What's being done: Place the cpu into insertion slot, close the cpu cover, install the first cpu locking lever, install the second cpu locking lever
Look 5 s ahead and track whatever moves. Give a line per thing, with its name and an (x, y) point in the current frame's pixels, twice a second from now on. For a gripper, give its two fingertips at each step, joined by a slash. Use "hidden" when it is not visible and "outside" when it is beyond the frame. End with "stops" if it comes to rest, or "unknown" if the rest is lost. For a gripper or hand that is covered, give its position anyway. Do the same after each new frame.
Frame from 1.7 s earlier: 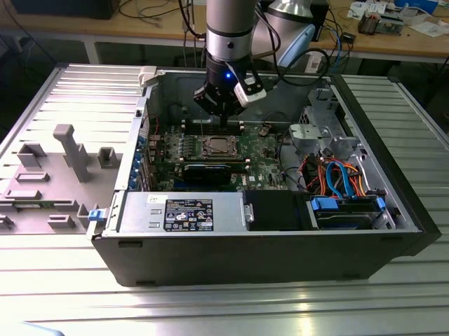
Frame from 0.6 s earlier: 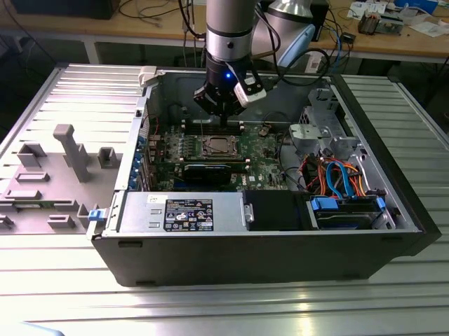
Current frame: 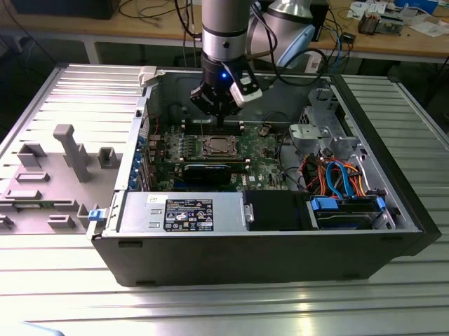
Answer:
gripper: (220, 127)/(220, 127) (216, 127)/(215, 127) (215, 127)/(215, 127) (214, 127)/(214, 127) (213, 127)/(213, 127) (212, 126)/(212, 127) (212, 126)/(212, 126) (207, 126)/(206, 126) (201, 126)/(200, 126) (196, 126)/(196, 126) (196, 124)/(195, 124)

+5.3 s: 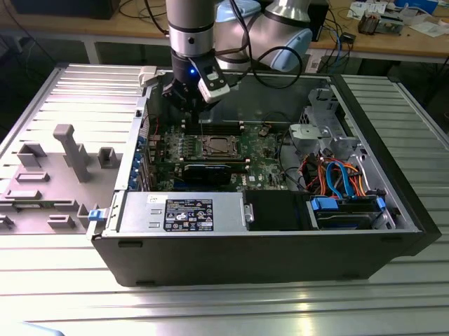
thin metal CPU locking lever: (202, 128) (202, 128) (202, 128) (204, 128) (212, 129) stops
gripper: (195, 123)/(195, 123) (196, 121)/(195, 121) (197, 120)/(196, 120) (201, 120)/(201, 120) (201, 120)/(201, 120) (201, 120)/(201, 120) (202, 121)/(202, 121) (205, 122)/(204, 122) stops

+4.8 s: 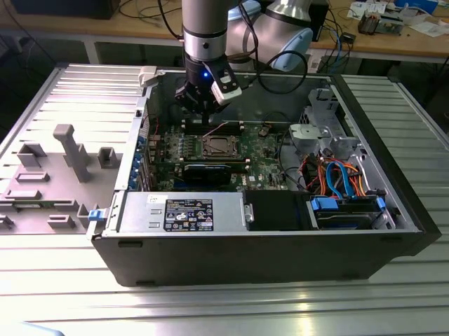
gripper: (206, 125)/(205, 125) (206, 125)/(205, 125) (206, 125)/(206, 125) (208, 127)/(207, 127) (208, 129)/(208, 129) (210, 129)/(210, 129) (211, 129)/(211, 129) (211, 129)/(211, 129) (212, 129)/(212, 129) (213, 129)/(213, 129) (217, 130)/(216, 130)

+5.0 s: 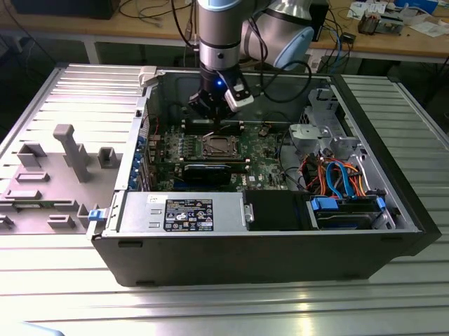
gripper: (217, 130)/(216, 130) (219, 130)/(218, 130) (221, 131)/(221, 131) (224, 131)/(223, 131) (225, 132)/(225, 132) (226, 134)/(225, 134) stops

